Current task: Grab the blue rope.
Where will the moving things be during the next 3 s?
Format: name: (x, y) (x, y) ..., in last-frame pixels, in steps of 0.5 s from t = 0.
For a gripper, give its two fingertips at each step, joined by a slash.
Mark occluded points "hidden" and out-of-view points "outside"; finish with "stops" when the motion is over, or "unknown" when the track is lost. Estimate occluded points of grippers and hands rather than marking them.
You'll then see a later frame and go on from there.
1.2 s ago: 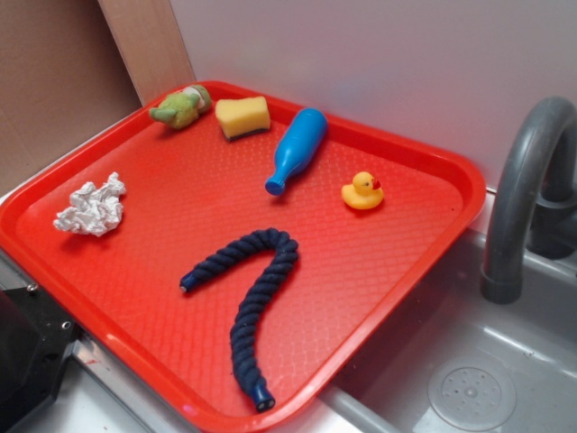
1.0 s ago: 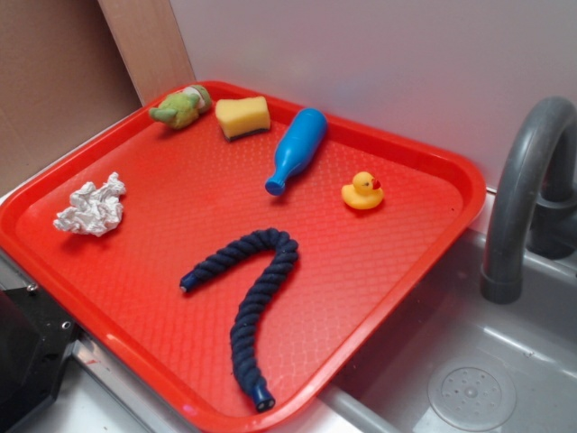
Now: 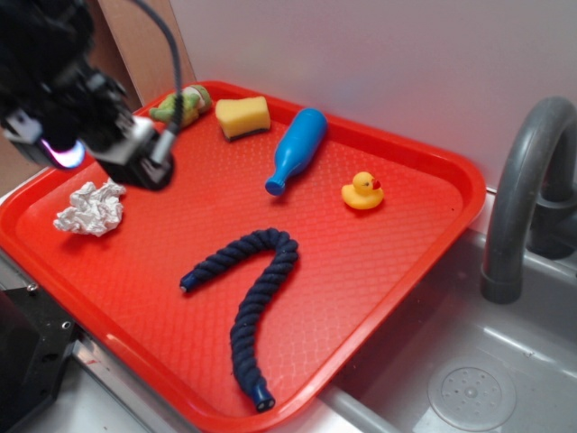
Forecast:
dark blue rope: (252, 296) (252, 296) (252, 296) (257, 296) (255, 299) (225, 251) (173, 124)
robot's right gripper: (83, 157)/(149, 169) (174, 241)/(245, 253) (229, 300)/(300, 315) (253, 318)/(307, 332) (257, 315)/(284, 326) (231, 271)/(254, 285) (177, 113)/(198, 122)

